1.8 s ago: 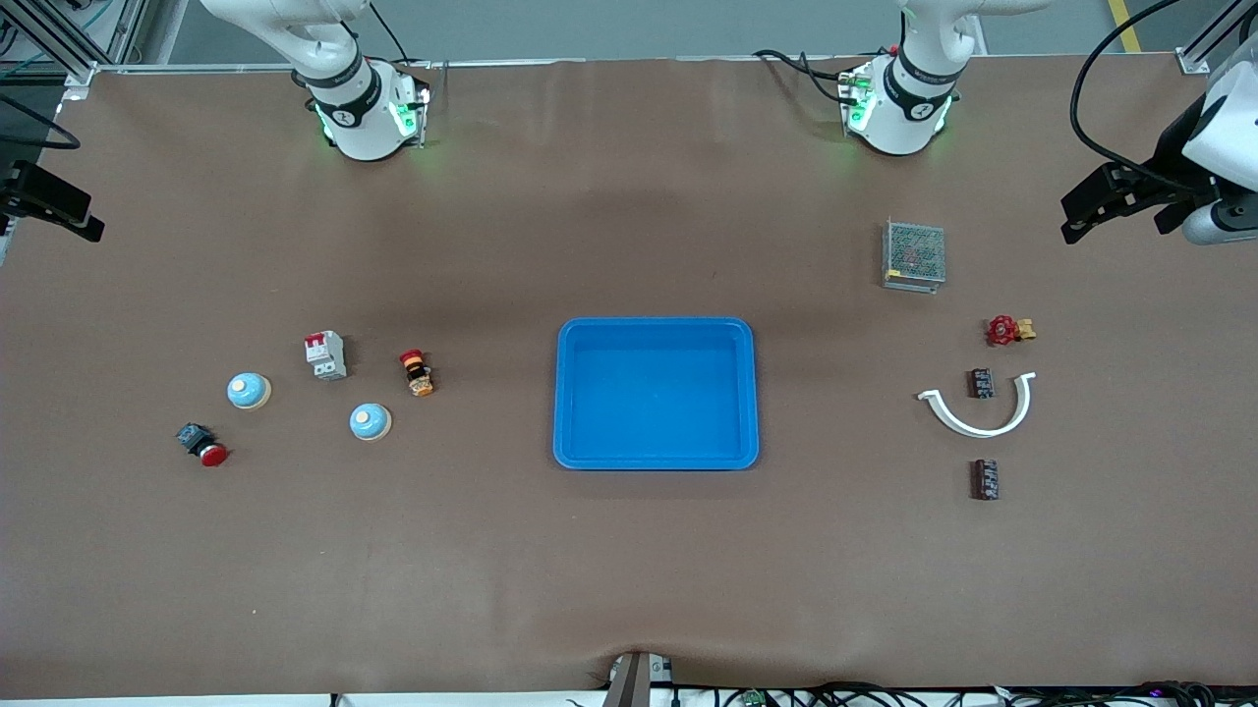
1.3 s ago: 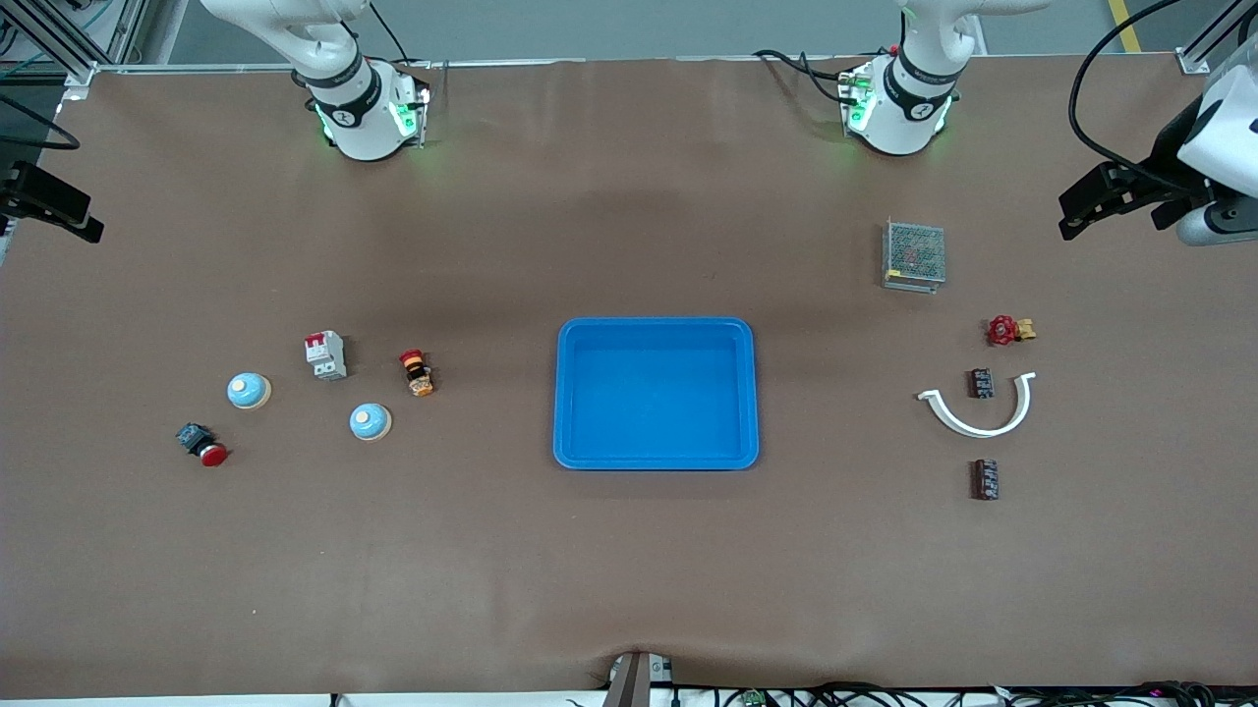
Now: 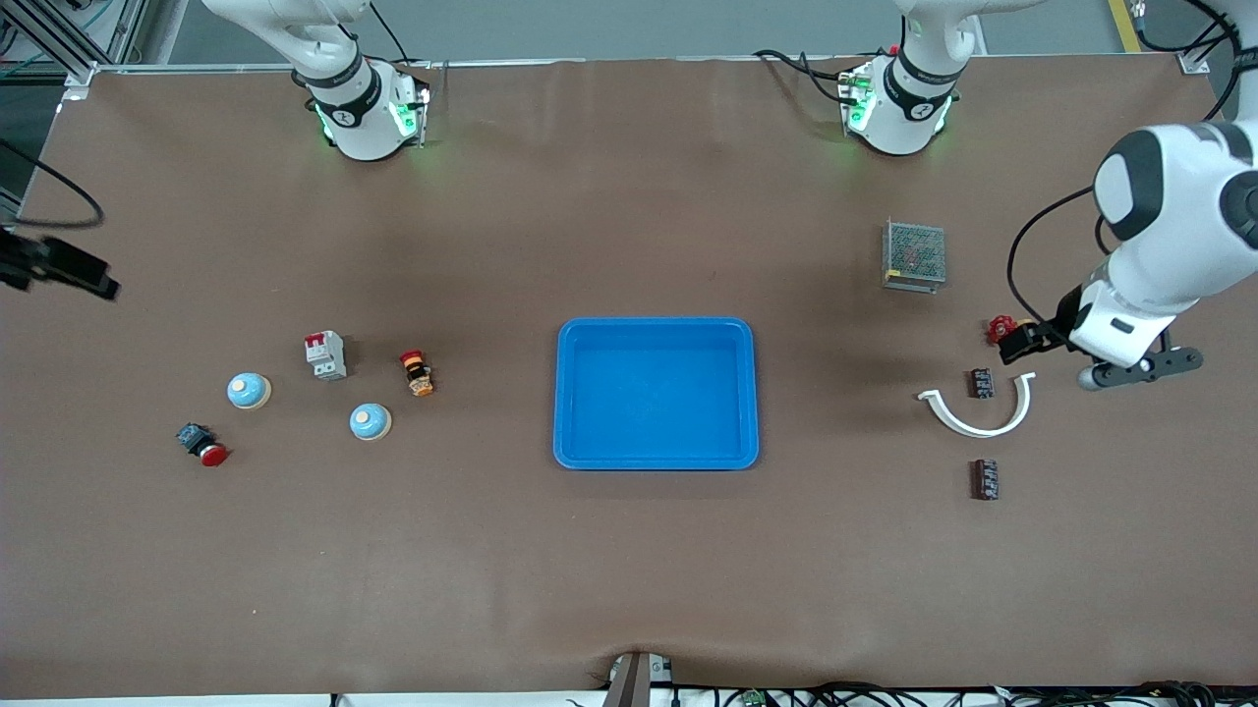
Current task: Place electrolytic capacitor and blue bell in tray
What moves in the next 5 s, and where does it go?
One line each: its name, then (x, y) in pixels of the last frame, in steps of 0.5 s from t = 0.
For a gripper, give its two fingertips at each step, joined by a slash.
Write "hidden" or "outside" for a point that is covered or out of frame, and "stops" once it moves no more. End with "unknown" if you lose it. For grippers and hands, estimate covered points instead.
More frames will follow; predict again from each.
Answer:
blue bell: (248, 391) (248, 391) (248, 391) (248, 391) (248, 391) (248, 391) (248, 391) (248, 391) (256, 389) (294, 378) (332, 368)
black electrolytic capacitor: (981, 383) (981, 383) (981, 383) (981, 383) (981, 383) (981, 383) (972, 383) (922, 381) (851, 379) (796, 377) (740, 376)
robot's left gripper: (1006, 359)/(1065, 347) (998, 388)/(1049, 374) (972, 397)/(1015, 384) (982, 388)/(1017, 380) (974, 386)/(1008, 378) (976, 381)/(993, 377) (966, 382)/(983, 379) (907, 387)/(924, 382) (838, 382)/(855, 375) (759, 383)/(775, 374) (724, 380)/(740, 370)
robot's right gripper: (37, 285)/(116, 294) (140, 344)/(204, 351) (175, 358)/(235, 365) (198, 387)/(257, 392) (185, 397)/(239, 401) (209, 399)/(260, 403) (216, 397)/(265, 401) (221, 394)/(269, 398) (229, 395)/(264, 398) (241, 388)/(276, 389) (261, 373)/(296, 378)

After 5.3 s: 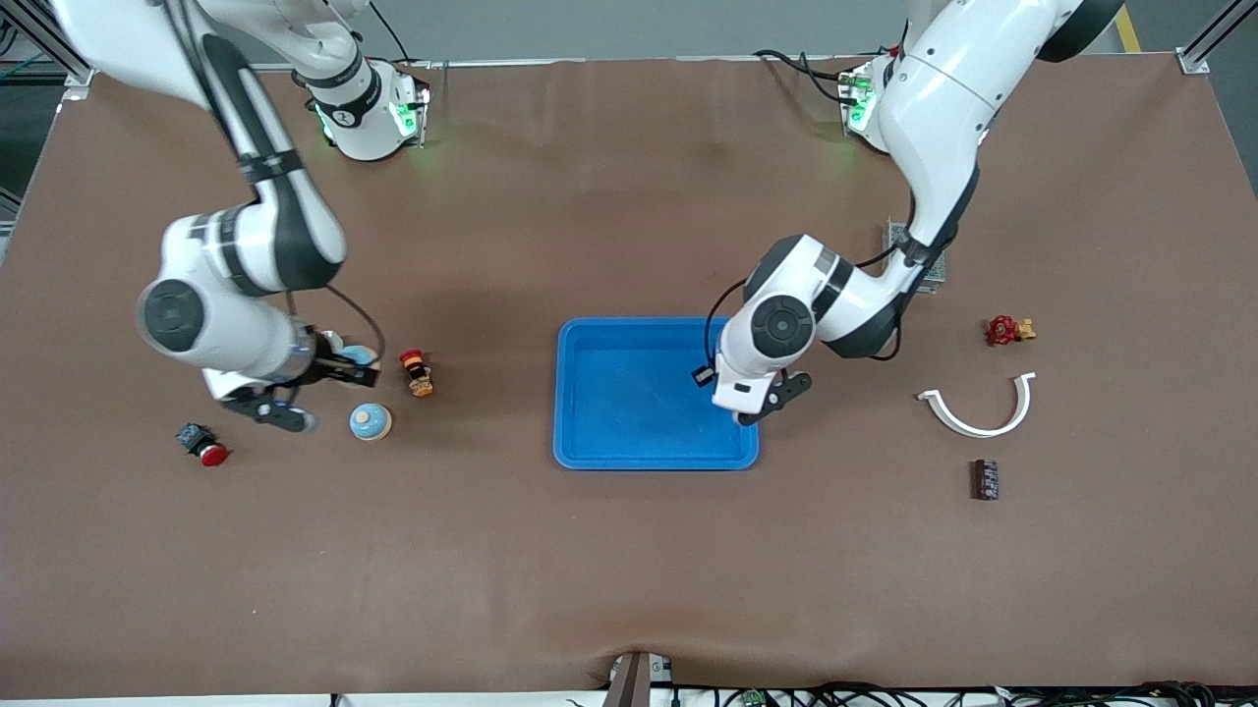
blue bell: (356, 361) (457, 366) (547, 368) (573, 364) (599, 359) stops
black electrolytic capacitor: (987, 479) (987, 479) (987, 479) (987, 479) (987, 479) (987, 479) (987, 479) (987, 479) (985, 480) (982, 481) (909, 464)
robot's left gripper: (712, 369)/(727, 360) (705, 363)/(721, 353) (698, 377)/(736, 353) (716, 408)/(758, 378) (812, 450)/(857, 420) (939, 464)/(990, 449) (966, 470)/(1015, 462) (969, 472)/(1006, 466) (973, 471)/(993, 468) (972, 475)/(992, 472) (913, 464)/(932, 459)
robot's right gripper: (339, 366)/(374, 378) (433, 357)/(466, 375) (535, 365)/(564, 388) (585, 354)/(611, 376) (590, 346)/(615, 369) (587, 344)/(616, 372) (574, 347)/(610, 381) (526, 358)/(569, 389) (442, 390)/(491, 413) (402, 400)/(451, 415) (352, 409)/(403, 418)

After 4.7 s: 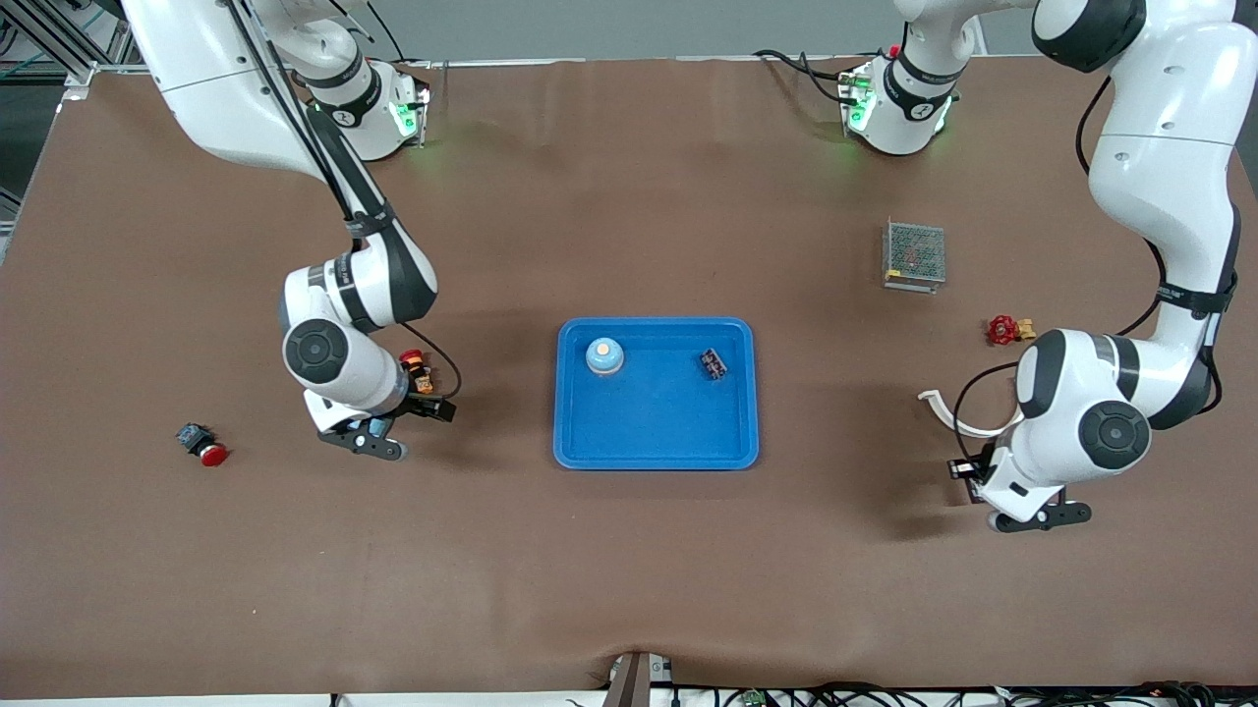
blue bell: (370, 420) (370, 420) (370, 420) (370, 420) (370, 420) (370, 420) (370, 420) (370, 420) (377, 418) (409, 414) (466, 410)
black electrolytic capacitor: (975, 479) (874, 455) (773, 432) (725, 420) (701, 415) (698, 414) (698, 418) (716, 422) stops
robot's left gripper: (960, 472)/(980, 469) (885, 461)/(904, 455) (774, 432)/(792, 425) (728, 418)/(746, 411) (706, 412)/(723, 405) (702, 413)/(719, 406) (696, 418)/(726, 404) (699, 432)/(746, 408) (765, 443)/(817, 415) (892, 419)/(957, 397) (1015, 373)/(1093, 358)
robot's right gripper: (393, 401)/(442, 415) (332, 413)/(383, 419) (326, 422)/(377, 427) (339, 425)/(388, 429) (343, 426)/(392, 430) (344, 426)/(393, 430) (349, 427)/(390, 430) (353, 428)/(387, 431) (355, 421)/(389, 425) (382, 413)/(416, 421) (447, 408)/(479, 423)

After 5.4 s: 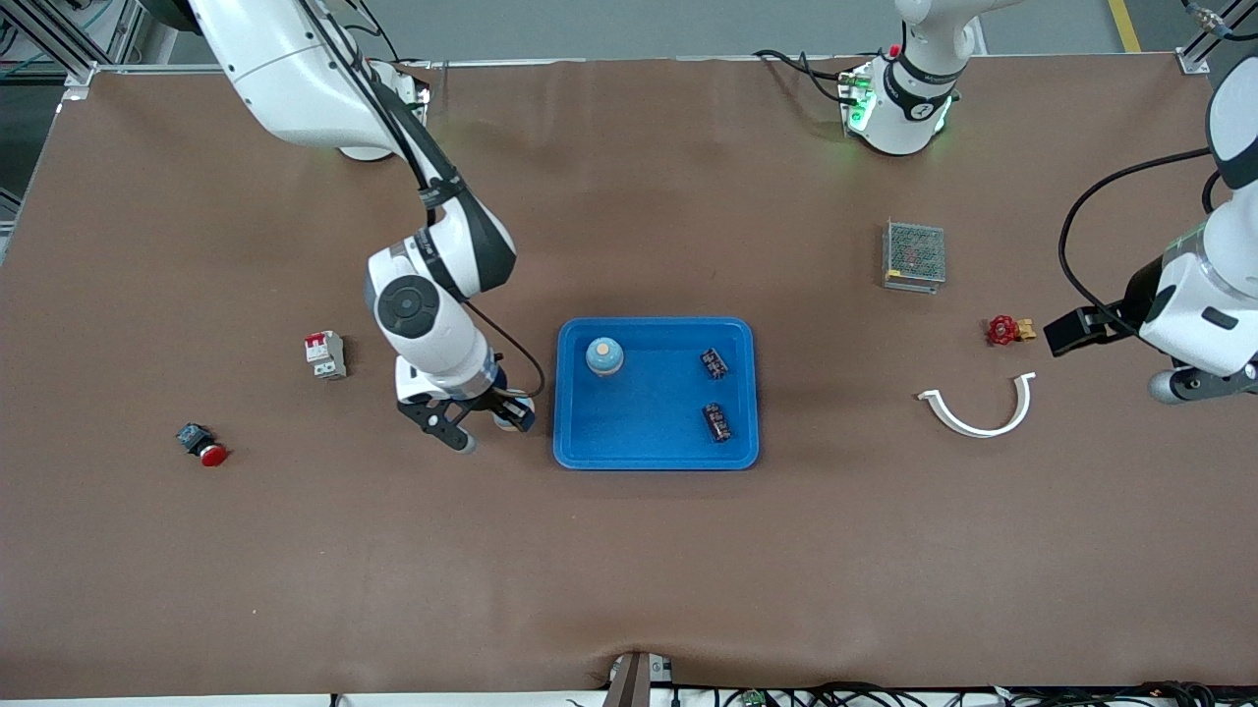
blue bell: (513, 410) (557, 414) (582, 412) stops
robot's left gripper: (1056, 347)/(1137, 332) (1095, 293)/(1182, 283) (1102, 267)/(1190, 260) (1095, 268)/(1183, 261) (1103, 260)/(1192, 253) stops
robot's right gripper: (496, 406)/(525, 425) (537, 407)/(564, 429) (565, 405)/(591, 428) (579, 403)/(603, 427) (584, 405)/(608, 429) (577, 401)/(611, 433) (500, 411)/(546, 440) (422, 441)/(480, 454) (301, 448)/(365, 450) (200, 437)/(266, 438) (71, 354)/(149, 362)

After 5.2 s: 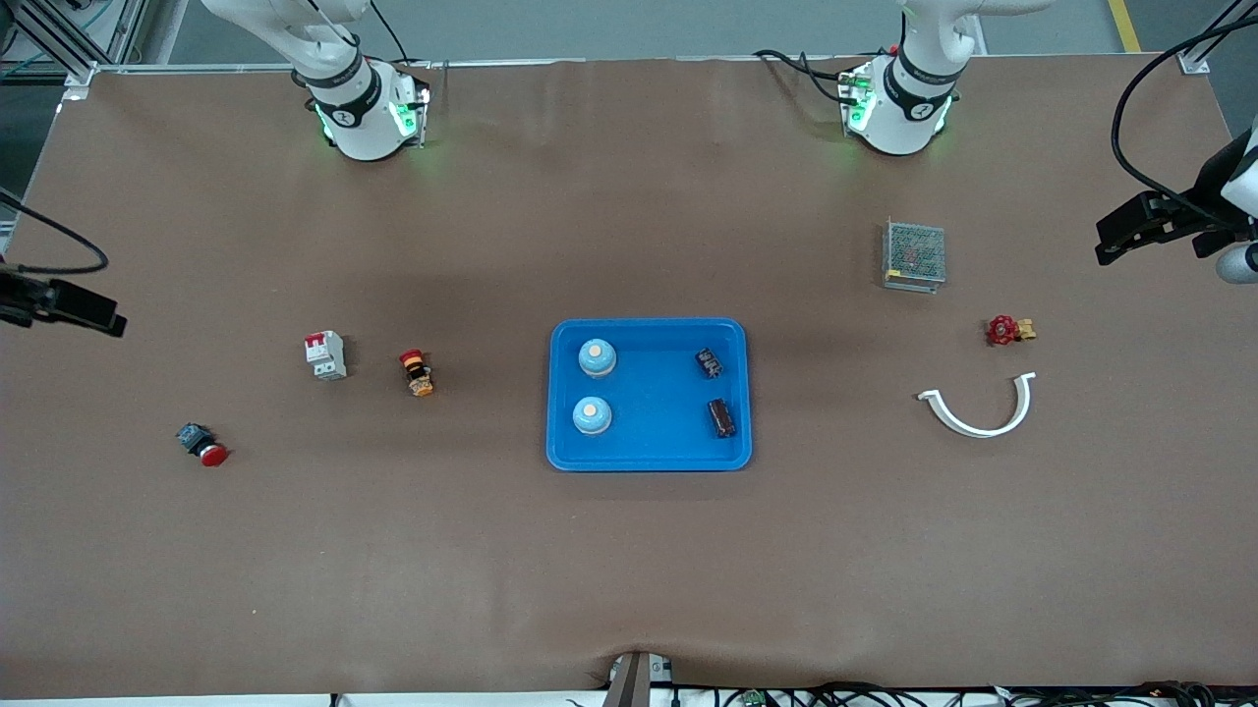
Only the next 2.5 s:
robot's left gripper: (1101, 259)/(1190, 252) (1104, 257)/(1194, 250) (1093, 249)/(1182, 243) (1078, 236)/(1166, 233) (1063, 245)/(1148, 243) (1066, 241)/(1153, 238)
robot's right gripper: (40, 322)/(123, 330) outside/(69, 273) outside/(61, 243) outside/(56, 243) outside/(62, 244) outside/(66, 246)

